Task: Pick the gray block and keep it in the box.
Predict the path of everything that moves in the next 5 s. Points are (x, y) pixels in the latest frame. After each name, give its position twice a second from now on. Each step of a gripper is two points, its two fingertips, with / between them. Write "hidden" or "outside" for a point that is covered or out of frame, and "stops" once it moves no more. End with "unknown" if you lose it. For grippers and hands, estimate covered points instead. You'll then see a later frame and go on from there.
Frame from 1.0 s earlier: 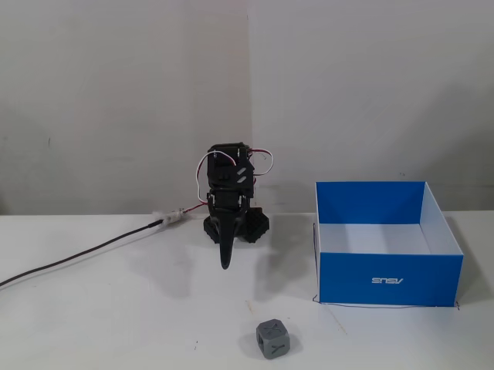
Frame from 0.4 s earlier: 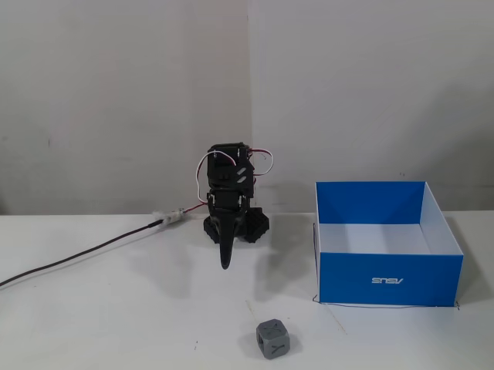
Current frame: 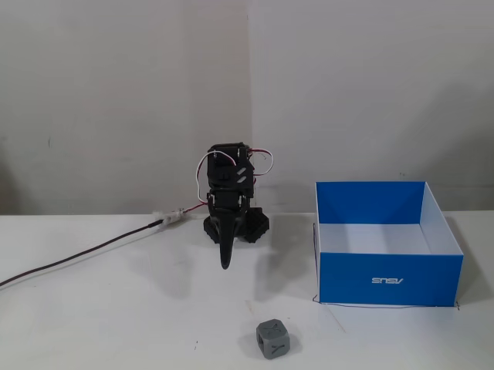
gray block: (273, 339) (273, 339) (273, 339) (273, 339) (273, 339) (267, 327) (291, 259) (353, 227) (390, 262) (404, 262) (417, 263)
gripper: (227, 269)/(227, 268) (236, 269)/(236, 269) (253, 246)/(253, 246) (256, 287)/(258, 287) (267, 323)/(274, 341) (273, 337)/(277, 348) (281, 268)/(286, 271) (347, 194)/(359, 187) (335, 191)/(338, 188) (232, 203)/(232, 203) (212, 224)/(212, 223)

